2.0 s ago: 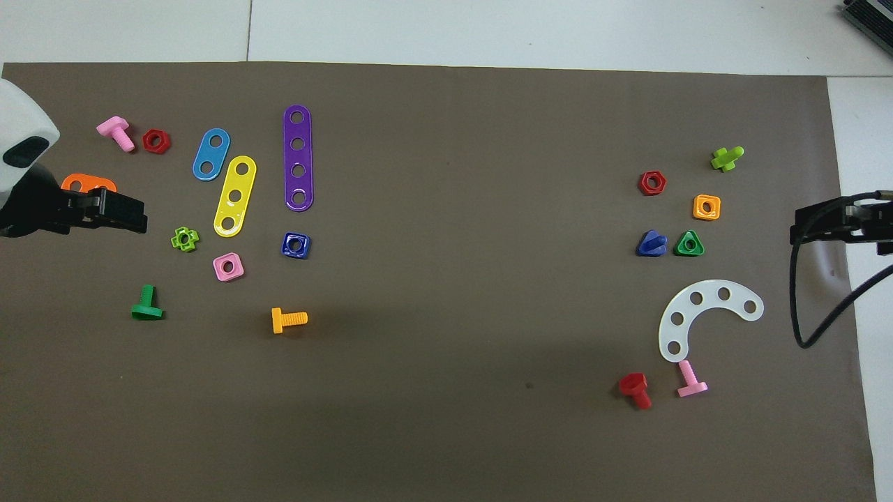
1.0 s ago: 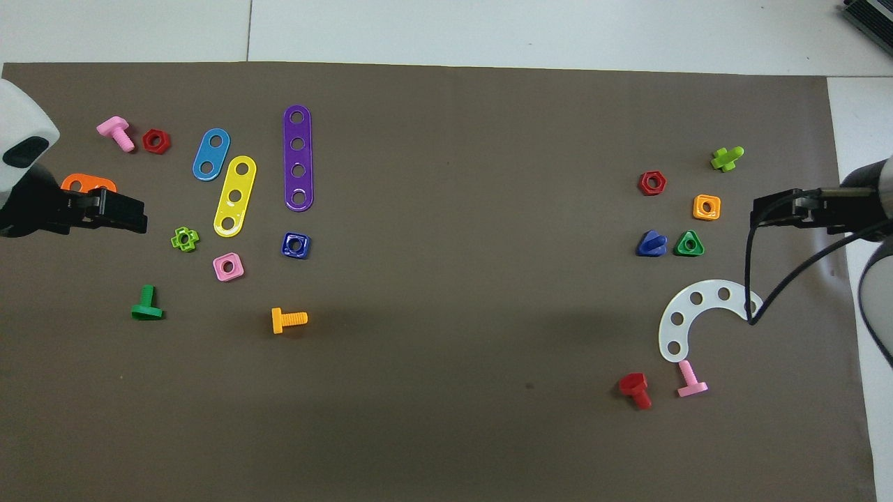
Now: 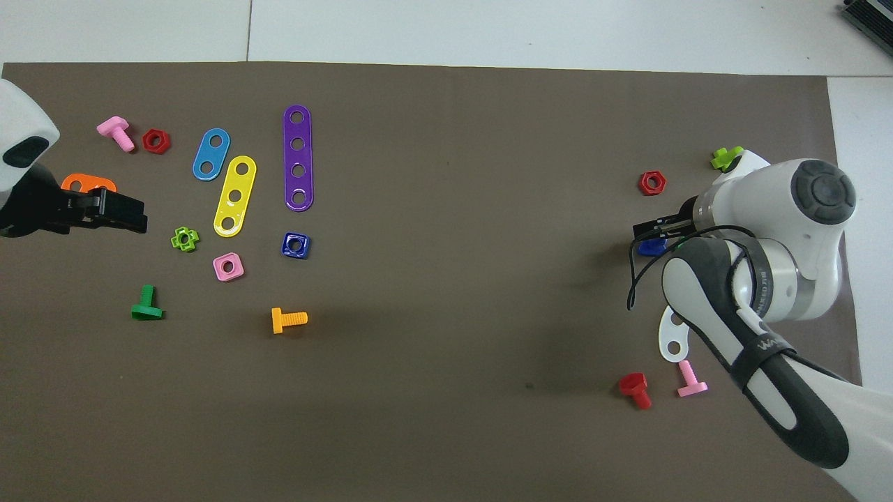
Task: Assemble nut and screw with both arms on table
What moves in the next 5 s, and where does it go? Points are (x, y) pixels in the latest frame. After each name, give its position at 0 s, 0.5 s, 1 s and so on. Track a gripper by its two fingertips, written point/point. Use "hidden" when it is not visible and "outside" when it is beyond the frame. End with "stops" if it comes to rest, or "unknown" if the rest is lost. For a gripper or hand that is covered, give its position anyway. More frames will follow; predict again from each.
blue triangular-head screw: (652, 244) (652, 244) (652, 244) (654, 239) (586, 214) hidden hidden hidden (458, 233) stops
robot's left gripper: (137, 222)/(63, 224) (137, 222)/(63, 224) (137, 222)/(63, 224) (137, 222)/(63, 224) (137, 222)/(63, 224) (136, 222)/(62, 224) (145, 221)/(73, 223) (196, 212)/(132, 211) (257, 211)/(204, 206) (292, 221)/(248, 215) (308, 238)/(270, 227)
robot's right gripper: (683, 230)/(640, 239) (666, 241)/(647, 245) (664, 241)/(648, 245) (664, 237)/(654, 239) (590, 203)/(579, 203) (480, 231)/(469, 230) (464, 230)/(454, 229) (472, 232)/(449, 229) (540, 198)/(487, 184) (719, 171)/(654, 152) (826, 216)/(748, 202)

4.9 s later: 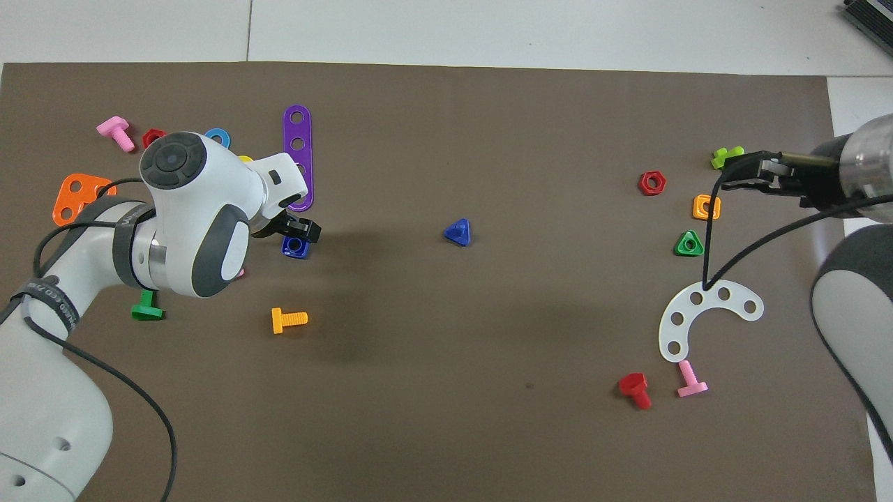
blue square nut: (296, 245) (296, 245) (296, 245) (296, 245) (300, 241) (319, 223) (333, 209) hidden hidden hidden hidden
robot's left gripper: (307, 235)/(268, 224) (310, 251)/(275, 241) (310, 246)/(277, 238) (308, 248)/(278, 241) (304, 247)/(282, 241) (310, 219)/(285, 216) (363, 204)/(337, 205) (429, 195)/(403, 197) (466, 211)/(440, 212) (478, 229)/(452, 229) (472, 229)/(447, 230)
robot's right gripper: (814, 204)/(738, 189) (832, 237)/(755, 225) (870, 244)/(789, 237) (863, 243)/(782, 236) stops

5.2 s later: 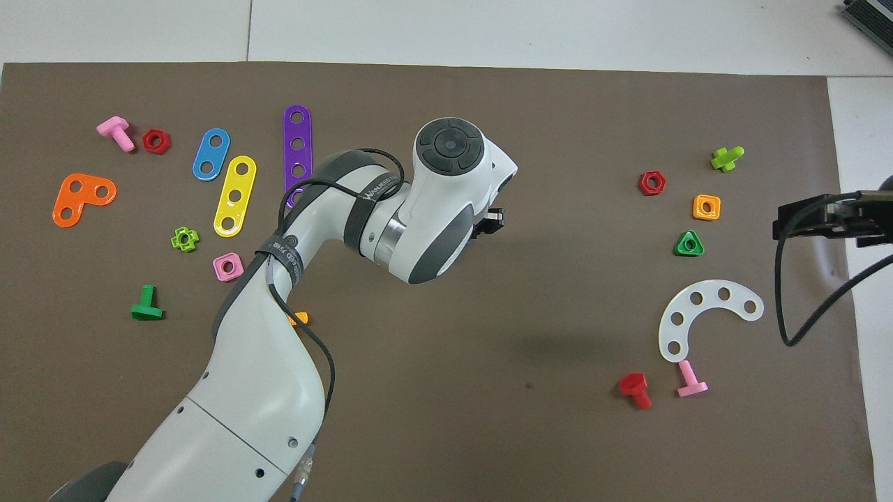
robot's left gripper: (472, 229)/(447, 229) (473, 228)/(448, 228) (473, 227)/(449, 227) (472, 229)/(446, 229) (476, 230)/(441, 230) (454, 200)/(415, 203) (338, 134)/(297, 144) (196, 126)/(151, 133) (157, 170)/(107, 173) (147, 193)/(74, 196) (150, 185)/(76, 190)
robot's right gripper: (860, 237)/(780, 230) (861, 237)/(781, 230) (862, 239)/(782, 232) (862, 240)/(782, 233) (862, 240)/(782, 233) (862, 240)/(782, 233) (862, 240)/(782, 233) (862, 240)/(782, 233) (853, 242)/(775, 231) (853, 242)/(775, 232) (853, 254)/(775, 243)

